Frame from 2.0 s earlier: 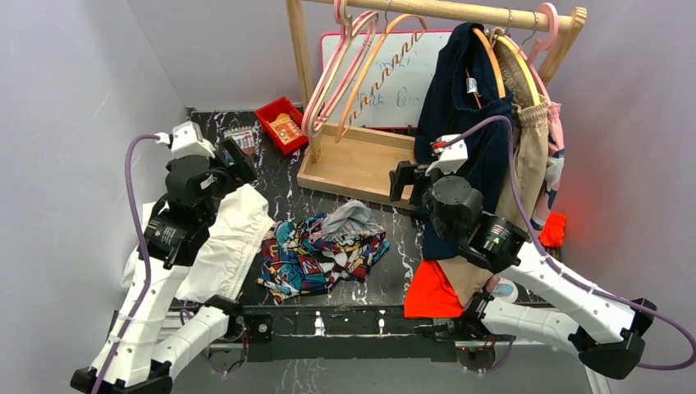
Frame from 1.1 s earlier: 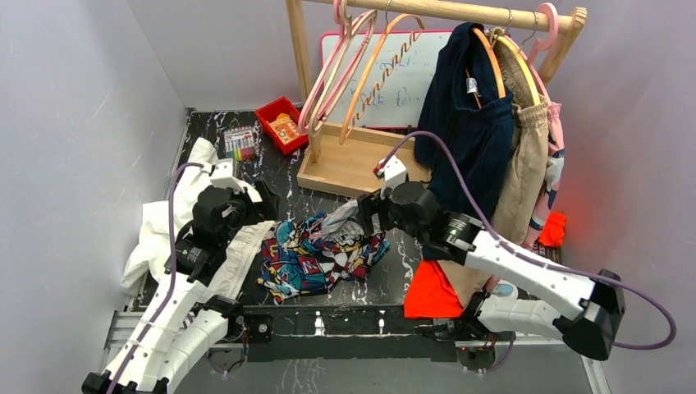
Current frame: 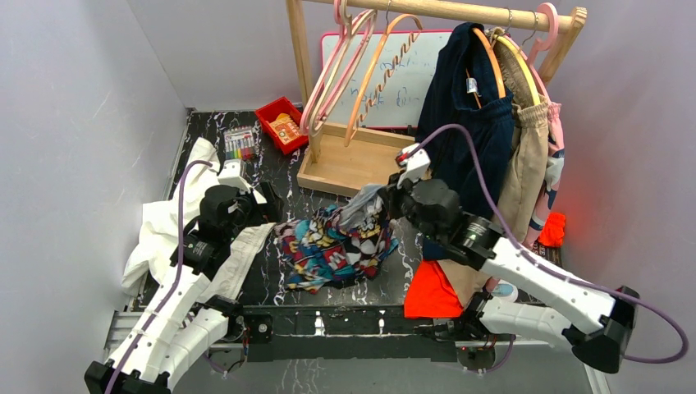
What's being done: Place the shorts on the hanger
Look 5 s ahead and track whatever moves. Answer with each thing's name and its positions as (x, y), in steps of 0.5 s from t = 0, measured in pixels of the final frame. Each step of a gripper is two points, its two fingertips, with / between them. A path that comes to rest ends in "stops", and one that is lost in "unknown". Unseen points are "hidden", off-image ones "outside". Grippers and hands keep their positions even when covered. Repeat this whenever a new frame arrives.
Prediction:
colorful comic-print shorts: (338, 243) (358, 241) (358, 244) (358, 244) (358, 244) (349, 244) (338, 245) stops
robot's left gripper: (253, 202)/(283, 200) (256, 204)/(285, 202) (257, 208)/(286, 203) (255, 209)/(285, 204) (255, 209)/(284, 204) (253, 209)/(283, 204) (250, 207)/(280, 201) (277, 202)/(302, 207) (288, 209)/(313, 215) (317, 215)/(343, 228) (329, 212)/(340, 217)
robot's right gripper: (379, 189)/(379, 189) (376, 232)/(390, 224) (357, 222)/(370, 213) (357, 240)/(367, 236) (362, 236)/(372, 235) (359, 205)/(359, 205) (355, 209)/(355, 209) (343, 226)/(351, 221) (371, 222)/(387, 216) (386, 226)/(404, 222) (389, 229)/(406, 226)

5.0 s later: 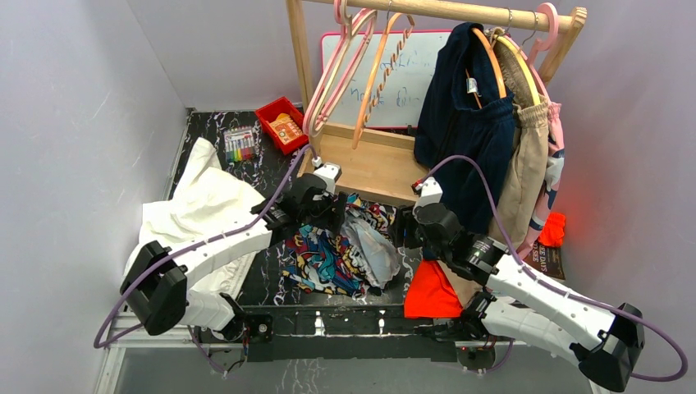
colorful comic-print shorts: (338, 248) (335, 242) (321, 240) (321, 240) (321, 241) (321, 241) (321, 237) (323, 229) (327, 229) (331, 243) (329, 245)
robot's left gripper: (325, 211)/(343, 219) (305, 200)/(305, 200) (279, 213)/(279, 213) (274, 215)/(274, 215) (274, 215)/(274, 215) (273, 216)/(273, 216) (268, 213)/(268, 213) (261, 188)/(261, 188) (280, 172)/(280, 172) (289, 226)/(289, 226) (287, 210)/(287, 210)
robot's right gripper: (388, 228)/(406, 225) (388, 230)/(406, 226) (367, 241)/(382, 238) (356, 232)/(367, 234) (351, 236)/(360, 238) (345, 237)/(353, 239) (359, 221)/(359, 221) (404, 177)/(404, 177) (399, 183)/(399, 183) (395, 236)/(405, 232) (368, 235)/(382, 225)

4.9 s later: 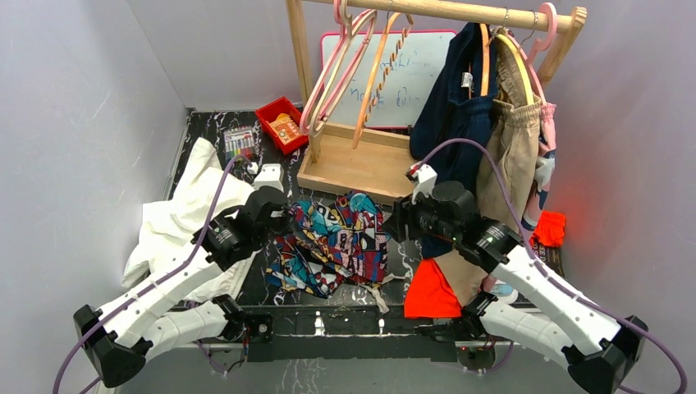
robot's left gripper: (288, 215)/(288, 215) (285, 203)/(285, 203) (283, 203)/(283, 203) (283, 206)/(283, 206) (299, 206)/(299, 206) (307, 214)/(307, 214) (309, 217)/(309, 217) (310, 219)/(310, 219) (310, 219)/(310, 219) (297, 217)/(319, 219) (289, 240)/(315, 239)
robot's right gripper: (380, 226)/(395, 218) (349, 261)/(364, 246) (342, 265)/(356, 252) (361, 239)/(361, 239) (383, 227)/(383, 227) (393, 227)/(393, 227) (394, 221)/(397, 221) (371, 239)/(396, 229) (377, 234)/(400, 223) (388, 224)/(388, 224) (391, 219)/(391, 219)

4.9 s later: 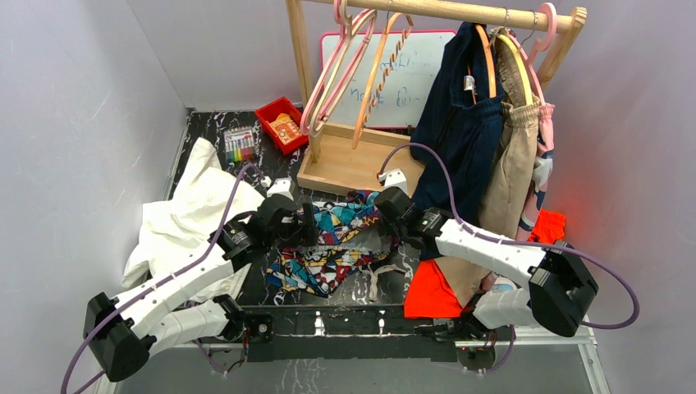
colorful comic-print shorts: (332, 243) (332, 243) (332, 242) (330, 235) (325, 217) (324, 218) (305, 187) (297, 195) (311, 235) (315, 250) (315, 251)
robot's left gripper: (290, 233)/(317, 233) (286, 253)/(310, 251) (292, 248)/(299, 248) (291, 202)/(291, 202) (267, 161)/(267, 161) (262, 179)/(262, 179) (179, 122)/(179, 122) (220, 118)/(220, 118) (260, 183)/(260, 183) (275, 207)/(275, 207) (283, 208)/(283, 208)
robot's right gripper: (391, 220)/(391, 220) (390, 219)/(390, 219) (387, 218)/(387, 218) (383, 206)/(383, 206) (382, 164)/(382, 164) (392, 192)/(392, 192) (412, 131)/(412, 131) (389, 139)/(389, 139) (387, 214)/(387, 214) (377, 234)/(391, 229) (356, 257)/(376, 240)

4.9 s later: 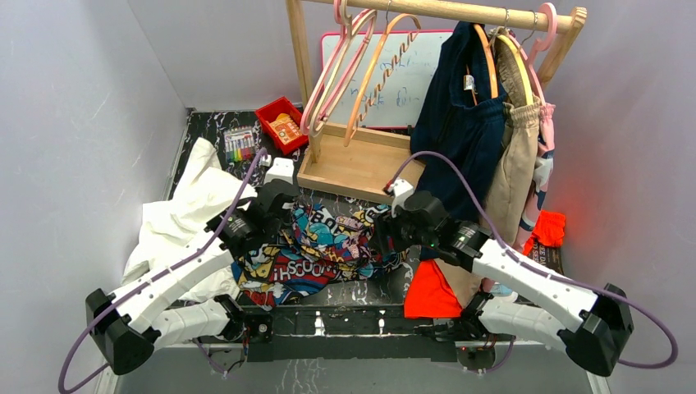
robot's left gripper: (281, 207)/(281, 207) (283, 207)/(283, 207) (283, 207)/(283, 207) (284, 207)/(284, 207) (289, 202)/(296, 203) (285, 217)/(309, 220) (277, 249)/(305, 245) (286, 253)/(308, 251) (285, 256)/(314, 254) (288, 255)/(307, 254) (289, 245)/(301, 245)
robot's right gripper: (367, 244)/(386, 233) (351, 265)/(369, 241) (347, 257)/(361, 236) (351, 243)/(351, 243) (386, 207)/(386, 207) (384, 218)/(384, 218) (394, 211)/(394, 211) stops

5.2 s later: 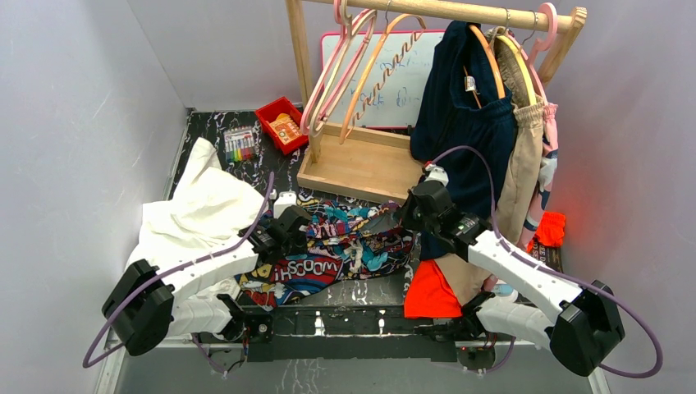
colorful comic-print shorts: (318, 249) (318, 249) (318, 249) (318, 249) (318, 249) (318, 249) (318, 247) (319, 207) (316, 180) (328, 150) (329, 207)
robot's left gripper: (289, 242)/(300, 242) (292, 231)/(302, 230) (294, 225)/(298, 225) (297, 215)/(297, 215) (297, 217)/(297, 217) (297, 218)/(297, 218) (295, 214)/(295, 214) (277, 136)/(277, 136) (249, 119)/(249, 119) (202, 78)/(202, 78) (259, 158)/(259, 158)
robot's right gripper: (397, 214)/(397, 214) (397, 220)/(397, 220) (397, 224)/(397, 224) (387, 230)/(402, 228) (375, 233)/(396, 226) (383, 238)/(406, 228) (384, 226)/(389, 224) (391, 141)/(391, 141) (394, 141)/(394, 141) (431, 91)/(431, 91) (394, 167)/(394, 167)

